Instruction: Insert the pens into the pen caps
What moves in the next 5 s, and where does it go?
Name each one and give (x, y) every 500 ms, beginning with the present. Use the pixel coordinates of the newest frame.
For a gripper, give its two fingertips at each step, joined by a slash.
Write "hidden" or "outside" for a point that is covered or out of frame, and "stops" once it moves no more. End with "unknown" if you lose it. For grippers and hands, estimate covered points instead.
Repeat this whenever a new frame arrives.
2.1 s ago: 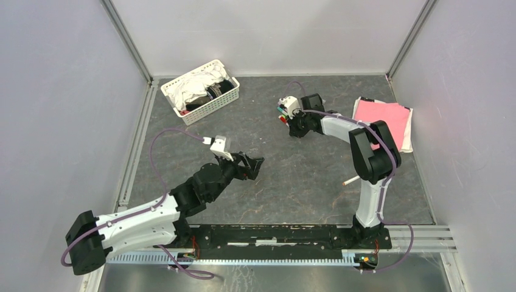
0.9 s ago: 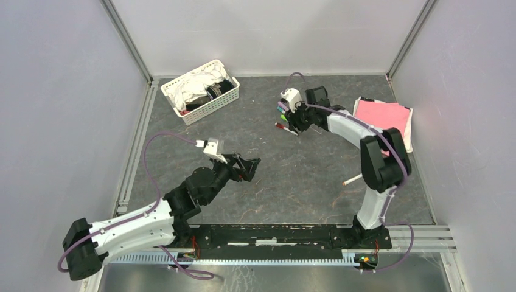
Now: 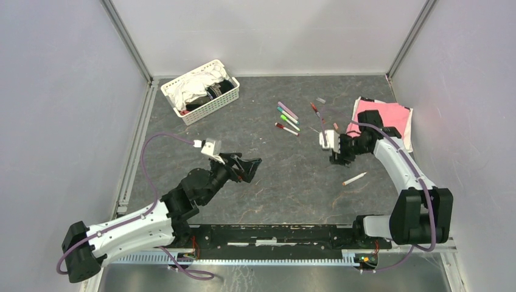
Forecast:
white pen with orange tip: (355, 178) hidden hidden (360, 181) (345, 170) (325, 157) (312, 156) (302, 156) (298, 158) (295, 160) (292, 162)
robot's left gripper: (242, 153)/(259, 158) (240, 154)/(258, 158) (240, 154)/(258, 158) (240, 154)/(258, 159) (242, 155)/(260, 160) (251, 159)/(268, 165) (269, 163)/(285, 171) (287, 158)/(298, 163) (298, 160)/(304, 163) stops
robot's right gripper: (331, 162)/(331, 147) (350, 186)/(343, 174) (353, 191)/(348, 184) (353, 186)/(352, 184) (346, 177)/(345, 177) (319, 153)/(319, 152) (304, 152)/(304, 152) (301, 148)/(301, 148) (299, 148)/(299, 148) (297, 149)/(297, 149) (296, 153)/(298, 148)

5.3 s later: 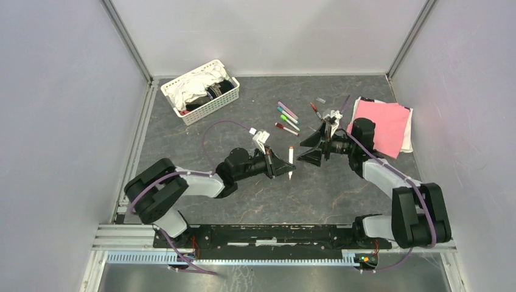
white pen with orange tip: (290, 163) (285, 173) (280, 182) (283, 185) (286, 186) (292, 181) (294, 167) (291, 159) (305, 148) (325, 133) (329, 126)
robot's left gripper: (295, 166)/(295, 166) (280, 178)/(280, 178) (281, 188)/(281, 188) (285, 193)/(285, 193) (287, 191)/(287, 191) (277, 174)/(283, 178) (264, 158)/(271, 168) (279, 156)/(286, 167) (275, 151)/(285, 161) (267, 153)/(277, 161) (255, 152)/(267, 160)
robot's right gripper: (297, 157)/(300, 144) (309, 175)/(305, 151) (309, 167)/(301, 146) (295, 179)/(284, 166) (285, 182)/(284, 181) (293, 179)/(292, 177) (289, 171)/(289, 169) (287, 166)/(287, 164) (294, 158)/(294, 156) (323, 140)/(325, 139) (335, 120)/(337, 119)

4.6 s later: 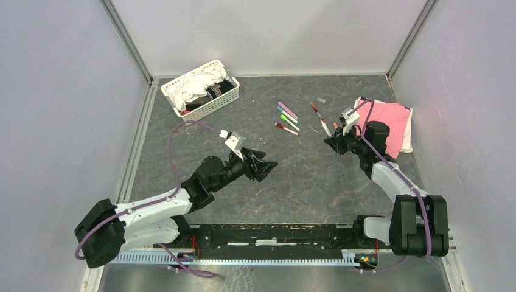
white pen with orange tip: (327, 131) (330, 125) (332, 120) (333, 120) (323, 131) (310, 139) (309, 136) (313, 135) (321, 137) stops
orange pen cap: (335, 127) hidden hidden hidden hidden hidden (288, 163) hidden hidden hidden (290, 165)
robot's left gripper: (266, 153)/(277, 161) (254, 152)/(265, 159) (243, 154)/(255, 161) (242, 155)/(254, 161) (243, 155)/(254, 161) (243, 156)/(254, 163) (247, 167)/(255, 167) (269, 163)/(281, 160) (278, 169)/(293, 166) (282, 163)/(291, 160) (282, 161)/(286, 160)
robot's right gripper: (325, 139)/(327, 138) (335, 120)/(337, 119) (336, 126)/(338, 125) (336, 126)/(338, 125) (330, 142)/(332, 141) (297, 159)/(298, 157) (289, 155)/(290, 154) (321, 143)/(322, 141) (321, 146)/(322, 145) stops

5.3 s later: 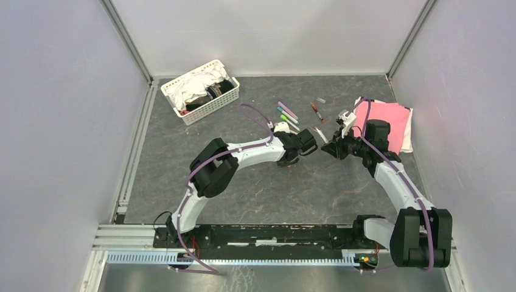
white pen with orange tip: (322, 136) (323, 136) (322, 136) (321, 137) (320, 137) (320, 137) (316, 143) (305, 158) (292, 170) (280, 181) (277, 180)
orange pen cap: (290, 165) (288, 167) hidden hidden hidden hidden hidden hidden hidden (264, 163) (266, 165)
robot's left gripper: (282, 163)/(287, 161) (284, 164)/(284, 164) (271, 167)/(272, 167) (257, 170)/(261, 169) (257, 171)/(261, 170) (259, 172)/(260, 171) (261, 171)/(262, 171) (260, 175)/(261, 175) (259, 163)/(259, 163) (262, 159)/(262, 158) (264, 160)/(265, 160)
robot's right gripper: (323, 147)/(324, 145) (323, 147)/(324, 145) (322, 147)/(323, 145) (321, 147)/(322, 146) (320, 148)/(321, 147) (320, 148)/(321, 147) (318, 151)/(319, 149) (302, 168)/(303, 167) (288, 185)/(288, 184) (278, 192)/(279, 192) (276, 191)/(277, 191)

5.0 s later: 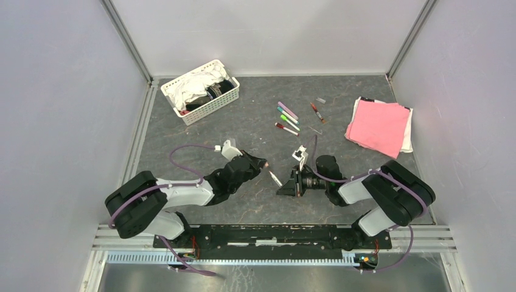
white pen with orange tip: (277, 180) (277, 178) (277, 177) (277, 177) hidden (281, 163) (285, 156) (291, 159) (292, 162) stops
orange pen cap: (266, 165) (268, 166) (269, 169) (271, 169) hidden (275, 154) (280, 146) (285, 152) stops
robot's left gripper: (264, 160)/(265, 160) (267, 162)/(267, 162) (268, 165)/(269, 164) (270, 165)/(271, 165) (273, 165)/(273, 165) (275, 172)/(282, 169) (263, 171)/(279, 170) (265, 151)/(282, 162) (279, 149)/(288, 165) (287, 151)/(292, 161) (289, 154)/(292, 158)
robot's right gripper: (276, 191)/(277, 191) (277, 190)/(278, 189) (277, 190)/(278, 189) (278, 189)/(279, 188) (279, 186)/(280, 185) (280, 175)/(281, 174) (283, 167)/(284, 165) (289, 169)/(289, 167) (290, 172)/(290, 170) stops

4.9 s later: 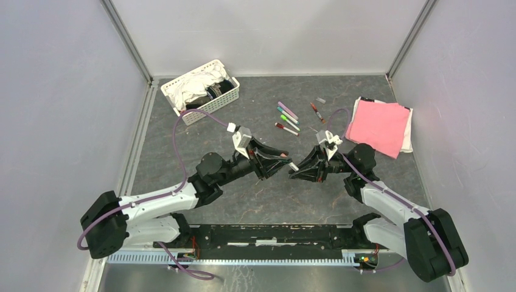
white pen with orange tip: (291, 164) (291, 164) (289, 159) (291, 168) (297, 172) (296, 172) (294, 172) (287, 167) (286, 162) (285, 158) (284, 154)
orange pen cap: (284, 156) hidden hidden hidden hidden hidden hidden (280, 161) (279, 156) (278, 152) (276, 147)
robot's left gripper: (289, 153)/(292, 158) (290, 154)/(291, 155) (286, 149)/(287, 150) (288, 157)/(290, 158) (300, 162)/(301, 162) (295, 166)/(297, 167) (293, 163)/(295, 163) (284, 170)/(287, 171) (269, 176)/(285, 186) (260, 153)/(273, 170) (273, 136)/(284, 154)
robot's right gripper: (289, 174)/(289, 172) (289, 174)/(288, 172) (288, 167)/(288, 165) (288, 176)/(288, 174) (291, 182)/(291, 180) (290, 183)/(290, 181) (291, 181)/(291, 180) (287, 178)/(286, 176) (285, 169)/(285, 167) (284, 165)/(284, 163) (282, 163)/(281, 161)

